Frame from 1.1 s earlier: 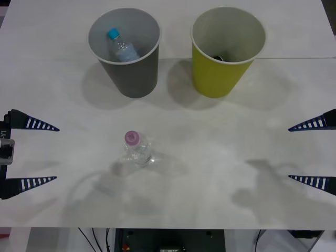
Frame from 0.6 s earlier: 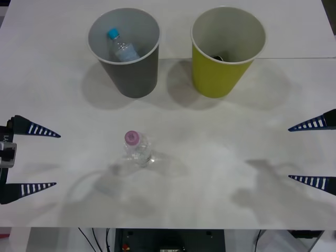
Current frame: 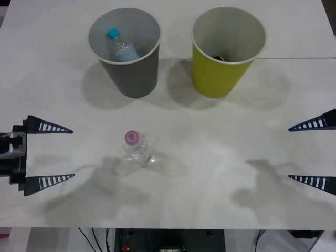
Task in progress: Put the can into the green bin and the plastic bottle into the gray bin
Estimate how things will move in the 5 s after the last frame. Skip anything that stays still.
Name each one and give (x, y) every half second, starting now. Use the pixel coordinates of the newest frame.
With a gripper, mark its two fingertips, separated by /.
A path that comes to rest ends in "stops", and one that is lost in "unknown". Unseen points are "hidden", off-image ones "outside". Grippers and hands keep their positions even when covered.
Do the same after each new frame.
clear plastic bottle with pink cap: (138, 149) (138, 149) (138, 149) (138, 149) (137, 149) (137, 148) (133, 146) (121, 138) (106, 128) (86, 114) (72, 96)
robot's left gripper: (73, 174)/(71, 135) (90, 171)/(86, 134) (107, 170)/(103, 134) (132, 167)/(125, 132) (151, 161)/(143, 127) (157, 156)/(150, 131) (155, 147)/(153, 140) (143, 142)/(142, 135) (120, 131)/(119, 125) (98, 119)/(96, 113) (91, 100)/(87, 95)

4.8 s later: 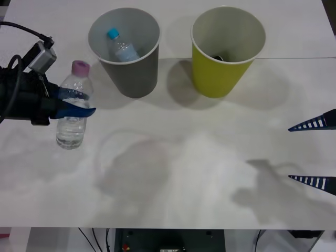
clear plastic bottle with pink cap: (75, 106) (70, 80) (77, 46) (89, 26) (104, 5) (117, 7) (131, 58) (140, 49) (141, 50) stops
plastic bottle with blue cap: (125, 52) (125, 52) (125, 52) (125, 52) (125, 52) (125, 52) (119, 56) (121, 53) (123, 48) (125, 47) (126, 47)
robot's left gripper: (92, 109)/(89, 104) (87, 84)/(82, 80) (92, 48)/(88, 44) (102, 26)/(97, 22) outside outside (136, 5)/outside (102, 28)/(81, 11) (70, 57)/(53, 33) (47, 98)/(36, 63) (37, 134)/(32, 94)

